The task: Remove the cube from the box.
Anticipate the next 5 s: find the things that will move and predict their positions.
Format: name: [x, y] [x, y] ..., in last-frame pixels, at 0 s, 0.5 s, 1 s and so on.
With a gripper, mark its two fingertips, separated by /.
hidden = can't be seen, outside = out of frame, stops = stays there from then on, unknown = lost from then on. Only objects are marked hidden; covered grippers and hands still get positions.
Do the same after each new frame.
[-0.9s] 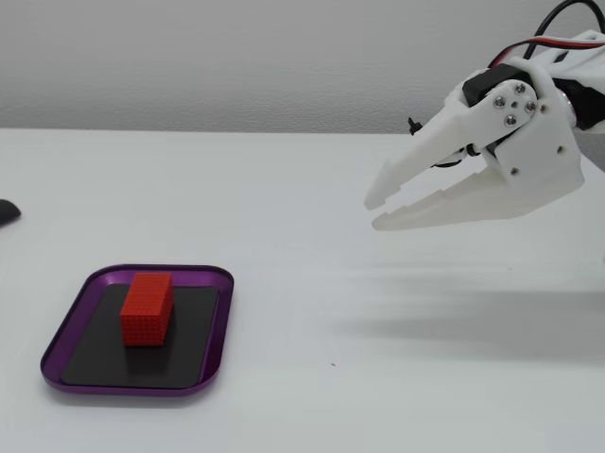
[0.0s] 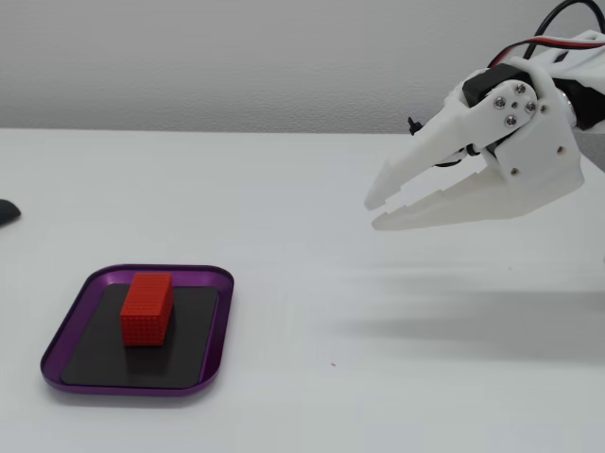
red block: [147, 309] [147, 309] [147, 309] [147, 309] [147, 309] [147, 309] [147, 309] [148, 258] [151, 132] [181, 96] [252, 195]
white robot gripper: [368, 206]/[373, 225] [285, 201]/[320, 229] [203, 196]/[267, 233] [132, 199]/[219, 242] [106, 233]/[193, 274] [90, 254]/[175, 293] [90, 272]/[173, 309] [97, 249]/[170, 285] [112, 126]/[165, 165] [150, 93]/[192, 131] [223, 195]/[265, 226]

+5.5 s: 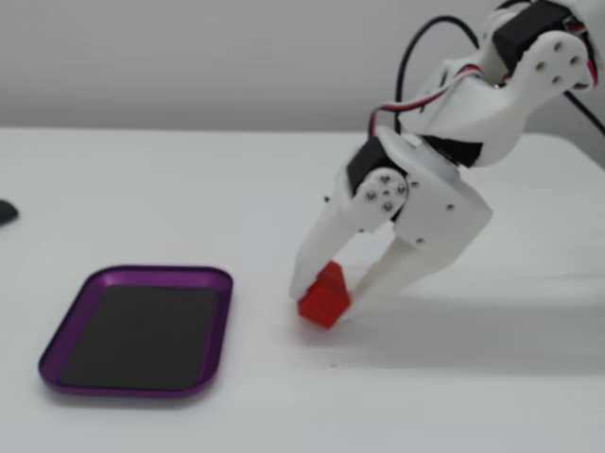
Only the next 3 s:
red block: [323, 294] [290, 305] [284, 308] stops
white robot gripper: [296, 296]/[337, 321] [292, 296]/[342, 323] [285, 68]/[335, 149] [338, 35]/[361, 113] [342, 130]/[366, 188] [349, 168]/[366, 206] [361, 187]/[366, 206]

